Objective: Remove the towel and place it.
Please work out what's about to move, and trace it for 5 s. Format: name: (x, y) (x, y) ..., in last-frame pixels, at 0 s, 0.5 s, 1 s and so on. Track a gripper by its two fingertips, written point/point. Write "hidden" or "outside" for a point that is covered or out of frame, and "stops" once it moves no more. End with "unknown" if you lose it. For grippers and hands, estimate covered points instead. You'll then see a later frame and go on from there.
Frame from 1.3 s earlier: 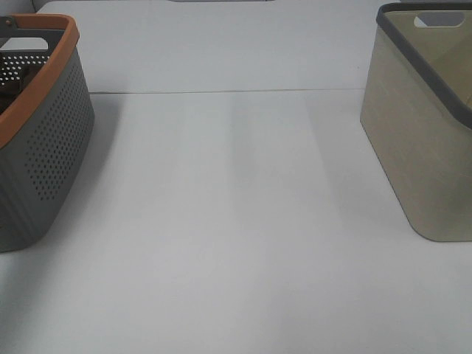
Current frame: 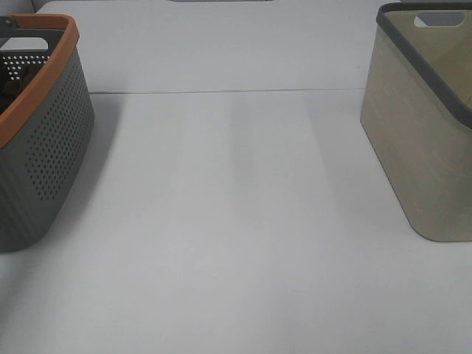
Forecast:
brown towel: (3, 105) (3, 105) (3, 105) (3, 105) (3, 105) (3, 105) (31, 91) (100, 56) (170, 21) (197, 17) (195, 33)

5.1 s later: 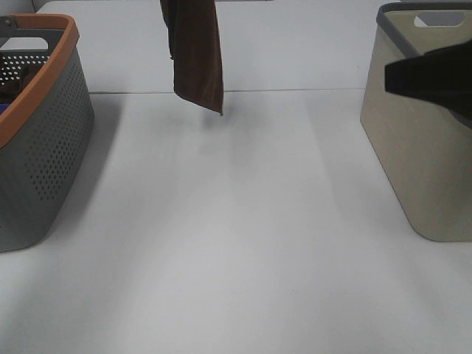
brown towel: (195, 37) (200, 36) (203, 40) (203, 41) (202, 41) (208, 45) (207, 41) (214, 41) (225, 41) stops
right gripper: outside outside (125, 22)/(159, 1) (116, 13)/(159, 1) (123, 8)/(167, 2) (128, 12)/(177, 4) (143, 18)/(195, 9) (151, 25)/(208, 14) (183, 34)/(234, 20) (196, 38)/(227, 27) (201, 40)/(222, 32)

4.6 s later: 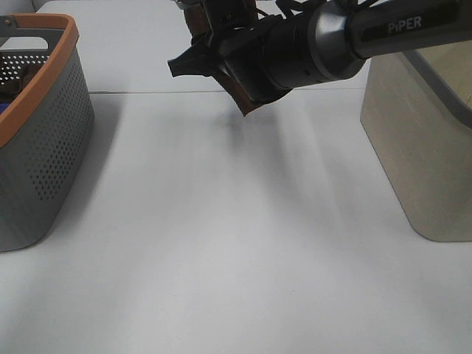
brown towel: (229, 43) (224, 44) (220, 45) (217, 44) (214, 40) (186, 48) (162, 63) (145, 79) (138, 90) (186, 72) (233, 51)
right gripper: (198, 38)/(225, 28) (202, 40)/(221, 33) (205, 42)/(217, 37) (208, 43)/(214, 41) outside (214, 9)/(220, 6) (193, 24)/(199, 21) (162, 48)/(168, 45) (170, 81)/(176, 78) (254, 46)/(260, 43) outside

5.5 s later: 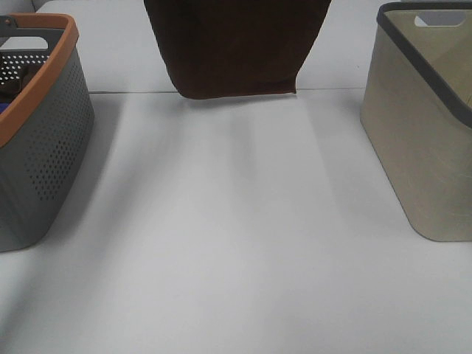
brown towel: (236, 31) (239, 61) (241, 95) (243, 126) (240, 139) (243, 151) (249, 158) (232, 183) (228, 186) stops
left gripper: outside (139, 35)/(144, 32) (141, 69)/(146, 67) (143, 119)/(148, 117) (141, 161)/(147, 158) (136, 184)/(143, 181) (143, 191)/(150, 188) (115, 223)/(122, 223) (103, 202)/(155, 213) (116, 117)/(179, 129) outside
right gripper: outside (318, 31)/(323, 31) (320, 65)/(325, 65) (322, 111)/(327, 111) (326, 141)/(331, 141) (332, 180)/(338, 180) (342, 200)/(349, 200) (349, 205)/(372, 203) (340, 206)/(380, 204) (339, 172)/(384, 171) (380, 110)/(420, 110)

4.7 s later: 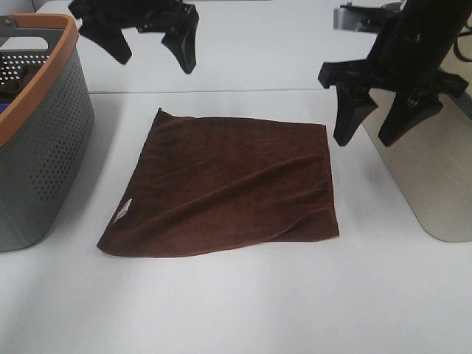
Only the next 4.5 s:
right gripper: (341, 145)/(386, 145) (414, 78)/(450, 78) outside outside outside outside outside outside outside outside

